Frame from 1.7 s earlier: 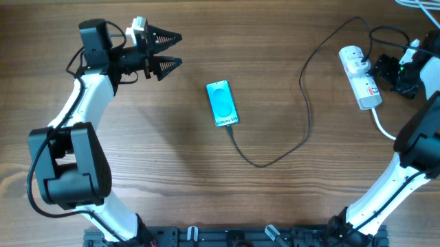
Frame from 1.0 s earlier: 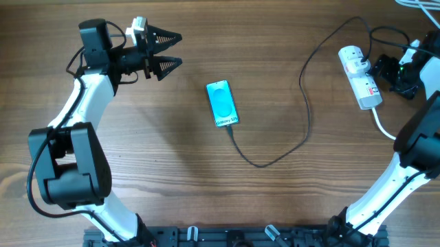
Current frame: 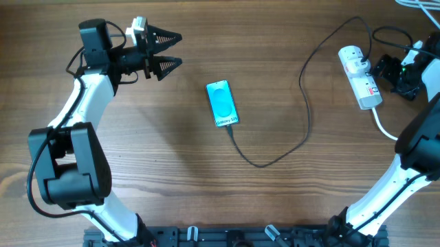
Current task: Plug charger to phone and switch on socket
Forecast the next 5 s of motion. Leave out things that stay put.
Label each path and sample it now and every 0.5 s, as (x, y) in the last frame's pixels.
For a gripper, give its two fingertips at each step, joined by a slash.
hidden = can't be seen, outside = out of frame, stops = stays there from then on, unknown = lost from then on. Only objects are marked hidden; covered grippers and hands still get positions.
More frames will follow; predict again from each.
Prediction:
robot's right gripper: (371, 72)/(395, 88) (370, 71)/(395, 87) (370, 74)/(397, 88) (368, 72)/(396, 85) (367, 74)/(394, 88) (374, 73)/(404, 87) (382, 60)/(413, 74) stops

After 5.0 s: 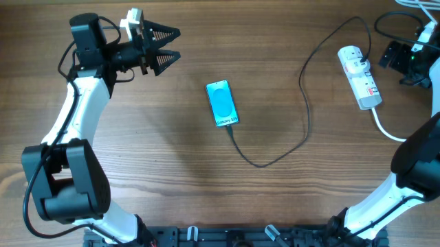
robot's left gripper: (179, 54)/(179, 34) (164, 56)/(184, 42) (152, 78)/(180, 78) (153, 120)/(181, 125) (152, 143)/(180, 146) (147, 153)/(176, 155) (131, 134)/(165, 137) (117, 130)/(155, 132) stops
robot's right gripper: (382, 60)/(413, 74) (382, 60)/(413, 74) (382, 59)/(413, 73) (382, 59)/(413, 73) (382, 59)/(413, 74) (382, 59)/(413, 74) (382, 59)/(413, 74) (382, 59)/(413, 73) (382, 59)/(413, 74) (382, 59)/(413, 74) (402, 35)/(439, 50)

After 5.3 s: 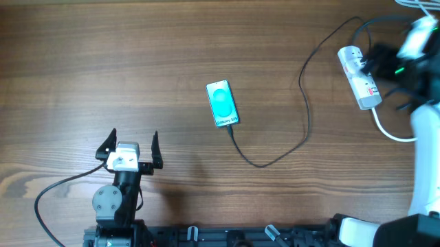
robot's right gripper: (360, 59)/(398, 69) (299, 101)/(333, 100) (286, 117)/(315, 108) (287, 139)/(317, 128) (289, 148)/(320, 138) (296, 136)/(332, 123) stops

